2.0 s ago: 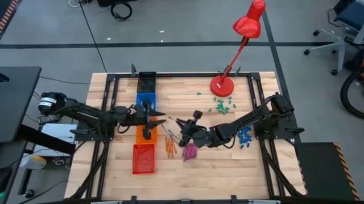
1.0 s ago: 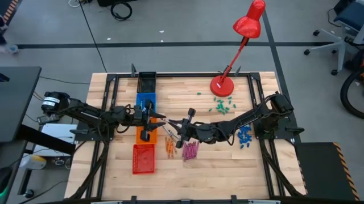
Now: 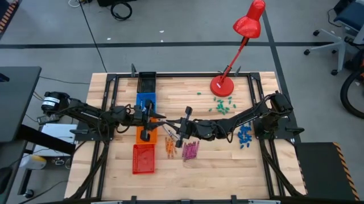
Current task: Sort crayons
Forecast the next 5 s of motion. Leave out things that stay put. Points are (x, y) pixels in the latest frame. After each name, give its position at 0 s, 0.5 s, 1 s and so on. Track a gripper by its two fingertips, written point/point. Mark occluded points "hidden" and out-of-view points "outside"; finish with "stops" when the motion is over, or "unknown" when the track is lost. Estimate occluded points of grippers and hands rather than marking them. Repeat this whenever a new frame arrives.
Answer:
white crayon: (164, 121) (164, 121) (165, 120) (167, 118) (164, 111) (158, 103) (151, 103) (146, 104) stops
robot's left gripper: (166, 118)/(166, 122) (166, 119)/(166, 121) (167, 119)/(166, 121) (167, 119)/(167, 120) (165, 108)/(166, 110) (159, 99)/(160, 101) (151, 97)/(152, 97) (147, 102)/(148, 103) (144, 107)/(145, 108) (142, 108)/(144, 110) (144, 105)/(148, 108)
robot's right gripper: (166, 122)/(166, 121) (166, 123)/(166, 122) (168, 123)/(170, 119) (175, 125)/(177, 120) (182, 123)/(184, 118) (182, 122)/(185, 117) (183, 122)/(185, 117) (182, 122)/(184, 117) (182, 122)/(184, 117) (182, 122)/(184, 117) (179, 130)/(180, 125)

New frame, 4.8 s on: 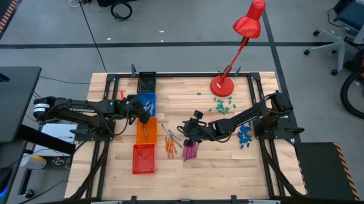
grey crayon: (175, 135) (175, 135) (175, 135) (175, 135) (174, 135) (174, 134) (177, 131) (177, 125) (177, 121) stops
robot's left gripper: (141, 107)/(145, 109) (150, 103)/(154, 107) (153, 103)/(156, 107) (153, 103)/(156, 107) (153, 103)/(156, 107) (153, 103)/(156, 107) (156, 105)/(159, 109) (160, 104)/(163, 109) (162, 106)/(164, 111) (165, 112)/(166, 118) (171, 116)/(172, 122)
robot's right gripper: (180, 128)/(182, 123) (177, 134)/(178, 129) (175, 136)/(176, 131) (175, 138)/(176, 133) (176, 136)/(177, 132) (177, 134)/(178, 133) (180, 128)/(180, 127) (179, 124)/(180, 123) stops

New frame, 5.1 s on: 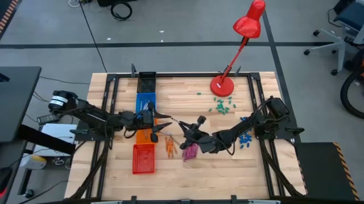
grey crayon: (177, 121) (181, 122) (180, 127) (178, 129) (177, 128) (177, 127) (176, 126) (173, 121) (167, 115) (157, 110) (150, 106)
robot's left gripper: (171, 116)/(172, 123) (171, 119)/(171, 125) (176, 124)/(176, 130) (178, 124)/(178, 130) (178, 126)/(178, 129) (178, 126)/(178, 128) (179, 123)/(179, 125) (179, 118)/(179, 119) (171, 111)/(171, 112) (161, 105)/(161, 106) (154, 101)/(154, 102)
robot's right gripper: (179, 123)/(180, 122) (182, 124)/(183, 123) (180, 129)/(180, 127) (179, 130)/(179, 129) (177, 130)/(177, 128) (176, 132)/(177, 128) (176, 132)/(179, 125) stops

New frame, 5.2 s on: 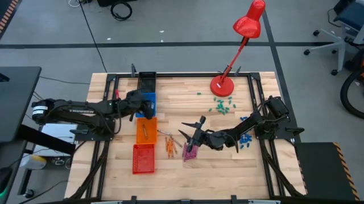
brown crayon: (177, 142) (177, 142) (177, 142) (177, 142) (177, 142) (177, 142) (177, 142) (178, 140) (179, 138) (175, 134) (171, 125)
robot's left gripper: (151, 101)/(151, 102) (146, 104)/(147, 104) (143, 104)/(146, 105) (150, 102)/(153, 104) (152, 101)/(155, 104) (152, 102)/(155, 104) (152, 102)/(155, 105) (152, 102)/(155, 104) (154, 102)/(157, 105) (155, 102)/(158, 106) (159, 107)/(161, 112)
robot's right gripper: (178, 129)/(181, 123) (178, 129)/(181, 122) (177, 130)/(179, 123) (175, 133)/(177, 126) (173, 138)/(175, 132) (176, 144)/(178, 138) (178, 142)/(180, 138) (181, 138)/(181, 138) (180, 134)/(181, 133) (180, 133)/(180, 132) (172, 123)/(172, 122)

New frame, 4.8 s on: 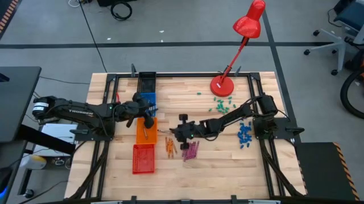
brown crayon: (171, 130) (172, 116) (172, 107) (171, 112) (171, 115) (171, 117) (171, 117) (171, 117) (164, 116) (157, 124) (150, 128)
robot's left gripper: (156, 105)/(158, 109) (160, 107)/(162, 113) (163, 102)/(164, 108) (166, 108)/(167, 114) (168, 111)/(169, 117) (171, 114)/(171, 119) (172, 116)/(172, 117) (171, 116)/(172, 117) (165, 114)/(165, 116) (159, 121)/(159, 123) (154, 130)/(154, 131)
robot's right gripper: (172, 130)/(172, 129) (173, 117)/(173, 116) (174, 108)/(174, 107) (172, 113)/(173, 111) (172, 116)/(172, 115) (172, 118)/(172, 116) (172, 118)/(172, 117) (173, 119)/(173, 114) (176, 116)/(176, 109) (178, 118)/(179, 112) (178, 120)/(178, 114)

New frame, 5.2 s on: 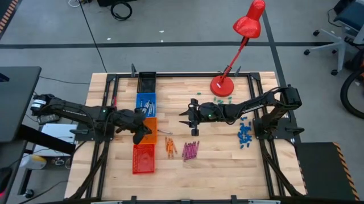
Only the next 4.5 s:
pale grey crayon: (165, 132) (165, 132) (165, 132) (165, 132) (165, 132) (165, 132) (165, 132) (165, 132) (167, 129) (171, 122)
brown crayon: (147, 130) (144, 132) (144, 131) (150, 133) (152, 136) stops
robot's left gripper: (151, 131)/(152, 132) (145, 128)/(146, 129) (142, 127)/(144, 128) (143, 127)/(145, 129) (155, 116)/(157, 120) (155, 118)/(157, 123) (157, 121)/(158, 126) (158, 121)/(159, 126) (157, 122)/(159, 126) (160, 118)/(161, 123)
robot's right gripper: (179, 121)/(179, 116) (182, 122)/(182, 116) (182, 121)/(182, 115) (182, 122)/(182, 116) (180, 125)/(180, 119) (170, 133)/(170, 127) (170, 134)/(169, 129) (171, 133)/(171, 131) (175, 128)/(175, 127) (177, 117)/(178, 116)

